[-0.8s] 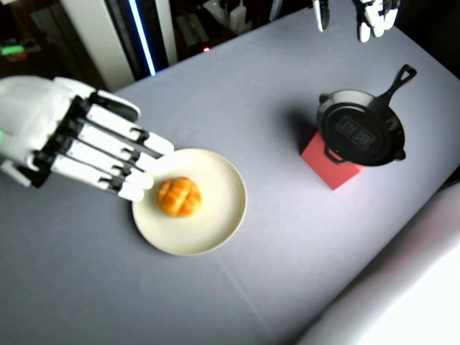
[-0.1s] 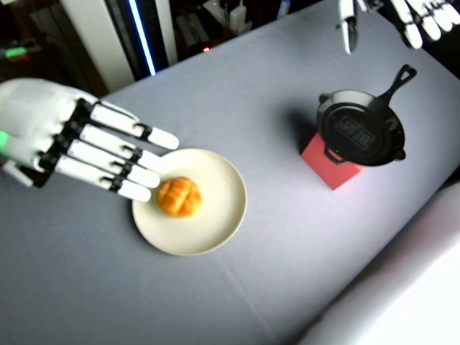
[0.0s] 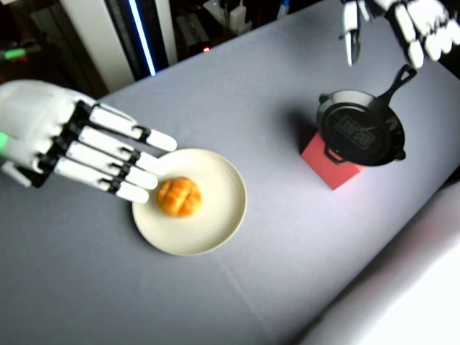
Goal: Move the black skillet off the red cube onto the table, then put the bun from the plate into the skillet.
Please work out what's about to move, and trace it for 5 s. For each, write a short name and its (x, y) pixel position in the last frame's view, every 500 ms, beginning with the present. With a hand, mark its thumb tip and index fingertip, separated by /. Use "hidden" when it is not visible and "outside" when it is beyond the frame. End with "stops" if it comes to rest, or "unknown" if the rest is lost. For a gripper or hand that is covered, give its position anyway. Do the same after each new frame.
black skillet: (363, 126) (363, 126) (363, 126) (359, 127) (358, 116) (322, 78) (286, 59) (271, 84) (269, 100) (267, 105) (267, 108)
left robot hand: (136, 124)/(174, 146) (139, 130)/(177, 149) (140, 132)/(178, 150) (140, 132)/(179, 152) (139, 132)/(178, 153) (139, 132)/(177, 155) (139, 133)/(176, 156) (139, 133)/(176, 156) (139, 133)/(176, 156) (139, 134)/(176, 156) (161, 157)/(197, 171)
right robot hand: (351, 64)/(418, 66) (356, 93)/(413, 114) (382, 99)/(400, 109) (372, 96)/(388, 107) (371, 82)/(384, 91) (349, 50)/(361, 64) (326, 34)/(334, 56) (312, 53)/(318, 73) (306, 65)/(317, 82) (299, 65)/(330, 86) (294, 47)/(340, 55)

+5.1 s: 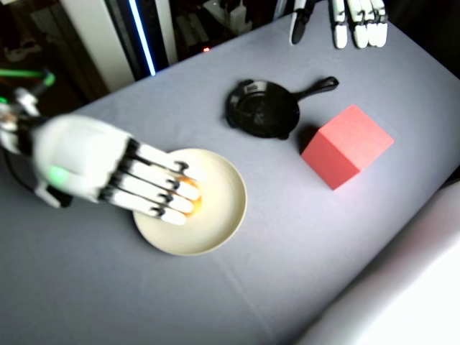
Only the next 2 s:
golden bun: (179, 197) (181, 197) hidden (243, 98) (260, 103)
left robot hand: (166, 162)/(202, 175) (170, 183)/(205, 193) (175, 161)/(206, 171) (238, 88)/(264, 88) (257, 91)/(288, 93)
right robot hand: (293, 43)/(341, 47) (294, 42)/(345, 45) (295, 42)/(344, 45) (303, 27)/(366, 34) (316, 18)/(374, 32)

